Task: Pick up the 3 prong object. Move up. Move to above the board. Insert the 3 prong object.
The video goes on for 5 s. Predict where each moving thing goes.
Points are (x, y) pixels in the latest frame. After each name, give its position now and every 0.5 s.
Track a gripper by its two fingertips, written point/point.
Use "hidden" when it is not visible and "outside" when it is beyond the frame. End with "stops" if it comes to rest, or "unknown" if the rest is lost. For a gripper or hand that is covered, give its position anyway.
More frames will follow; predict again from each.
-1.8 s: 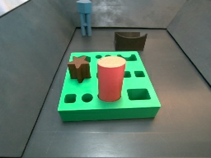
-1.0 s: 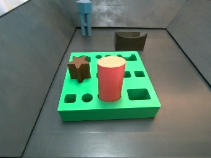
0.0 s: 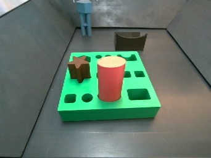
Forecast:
blue three-prong object: (85, 17) (85, 17) (85, 17) (85, 17) (83, 16) (83, 15) (83, 12) (84, 6) (84, 2) hidden hidden
gripper: (96, 1)/(77, 2) (95, 2)/(77, 4) (93, 4)/(75, 6) (92, 10)/(74, 12) (87, 11)/(79, 12) (86, 10)/(78, 11) (86, 5)/(78, 6) outside outside outside outside

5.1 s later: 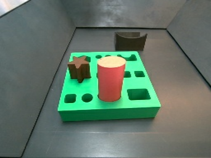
blue three-prong object: hidden hidden hidden (94, 1) (98, 1) (103, 2) (108, 4) (109, 8) (107, 14) (106, 21) (104, 28)
gripper: outside outside outside outside outside outside outside outside (117, 4)/(103, 2) (114, 15)/(101, 14) (111, 22)/(98, 20)

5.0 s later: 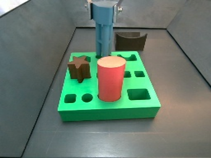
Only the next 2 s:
blue three-prong object: (104, 28) (104, 30) (102, 33) (103, 36) (106, 41)
gripper: (111, 22)/(98, 20) (110, 24)/(98, 23) (109, 25)/(97, 23) (107, 28)/(95, 26) (111, 39)/(99, 36)

